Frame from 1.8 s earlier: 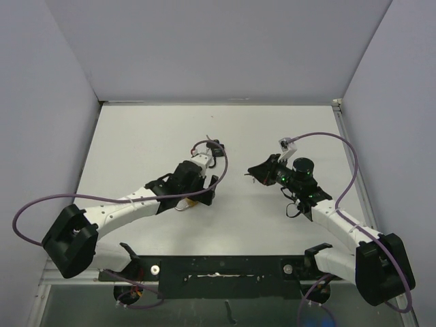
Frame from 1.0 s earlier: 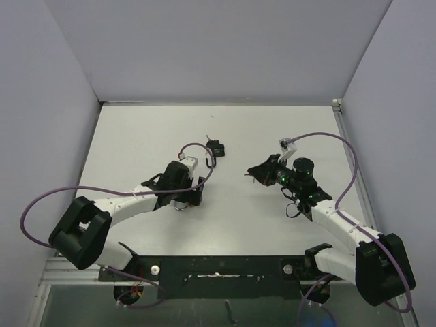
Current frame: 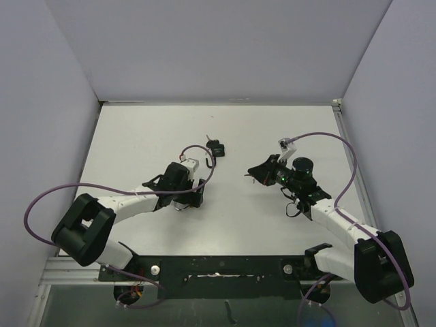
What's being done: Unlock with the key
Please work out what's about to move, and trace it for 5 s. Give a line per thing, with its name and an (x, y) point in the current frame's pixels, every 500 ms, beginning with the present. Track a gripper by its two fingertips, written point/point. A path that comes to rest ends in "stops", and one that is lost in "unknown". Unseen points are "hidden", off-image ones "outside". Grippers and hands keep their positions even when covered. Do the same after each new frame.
brass padlock: (187, 202) (189, 203) (190, 204) (191, 204) (195, 205) (197, 205) (199, 205) (201, 205) stops
robot's left gripper: (182, 194)/(202, 201) (184, 197)/(204, 205) (184, 197)/(203, 204) (187, 198)/(204, 204) (190, 200)/(210, 208) (193, 202)/(211, 210) (196, 201)/(214, 209) (198, 202)/(213, 208) (197, 201)/(216, 209) (199, 201)/(217, 210) (200, 199)/(220, 209)

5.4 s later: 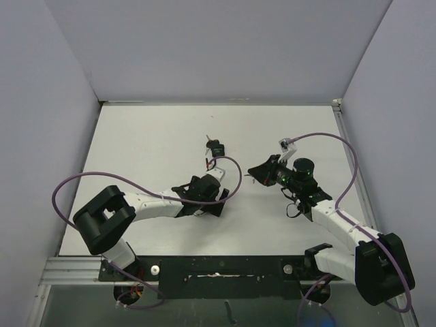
brass padlock: (203, 205) (206, 207) (206, 207) (206, 207) (206, 207) (206, 207) (205, 208) (210, 197) (217, 196) (220, 192) (221, 190)
small silver key: (250, 176) (250, 176) (250, 176) (250, 176) (250, 176) (250, 176) (251, 178) (252, 179) (244, 180) (245, 181) (241, 183)
robot's left gripper: (200, 200)/(220, 209) (200, 205)/(220, 214) (199, 205)/(220, 214) (198, 203)/(218, 211) (198, 202)/(217, 210) (203, 203)/(215, 208) (202, 203)/(215, 210) (206, 191)/(216, 201) (218, 185)/(225, 199) (221, 185)/(228, 200) (223, 182)/(230, 197)
robot's right gripper: (249, 170)/(250, 169) (250, 170)/(250, 169) (250, 169)/(251, 169) (250, 169)/(251, 169) (250, 169)/(251, 169) (250, 169)/(251, 169) (250, 171)/(251, 170) (250, 173)/(251, 173) (242, 175)/(243, 175) stops

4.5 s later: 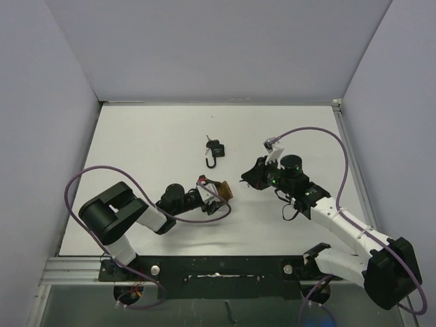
small silver key: (245, 181) (241, 183) (236, 187) stops
robot's right gripper: (242, 175)/(243, 175) (239, 177)/(240, 176) (234, 182)/(235, 181) (234, 181)/(235, 181) (233, 182)/(234, 181) stops

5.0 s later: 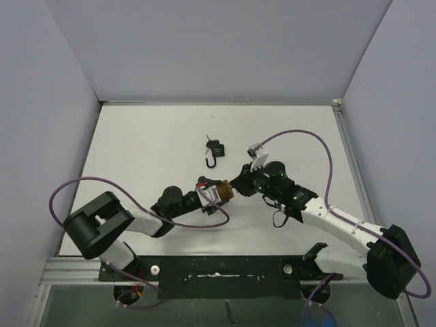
brass padlock: (219, 193) (221, 190) (221, 186) (221, 185) (222, 183) (222, 182) (221, 178) (221, 176) (221, 174) hidden hidden
robot's left gripper: (223, 184)/(229, 199) (225, 182)/(231, 198) (224, 177)/(232, 191) (223, 175)/(232, 189) (222, 173)/(231, 186) (219, 174)/(230, 186) (217, 171)/(229, 181) (217, 171)/(229, 181) (219, 166)/(232, 175) (215, 159)/(229, 165) (216, 160)/(231, 161)
robot's right gripper: (230, 182)/(231, 182) (230, 181)/(231, 181) (228, 175)/(229, 174) (228, 172)/(229, 171) (227, 170)/(228, 170) (226, 170)/(227, 170) (224, 167)/(225, 167) (225, 167)/(226, 167) (227, 163)/(240, 166) (247, 164)/(267, 169) (241, 177)/(259, 177)

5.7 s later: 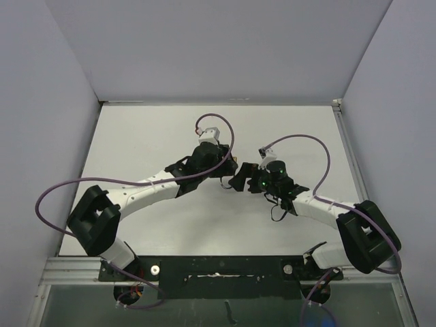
brass padlock: (228, 170) (227, 169) (226, 167) (226, 166) (216, 168) (187, 165) (174, 162) (177, 159) (183, 153) stops
robot's left gripper: (221, 166)/(235, 165) (217, 164)/(232, 162) (218, 165)/(232, 162) (219, 164)/(233, 160) (212, 164)/(226, 159) (173, 156)/(188, 152) (168, 160)/(183, 159) (175, 155)/(189, 154) (178, 150)/(195, 149) (171, 147)/(193, 145) (148, 158)/(172, 155)
robot's right gripper: (230, 181)/(247, 181) (236, 172)/(256, 171) (235, 180)/(256, 178) (229, 182)/(251, 180) (231, 178)/(251, 178) (242, 170)/(263, 171) (242, 173)/(263, 173) (242, 173)/(263, 174) (242, 174)/(263, 174) (243, 176)/(264, 177) (255, 176)/(277, 181)

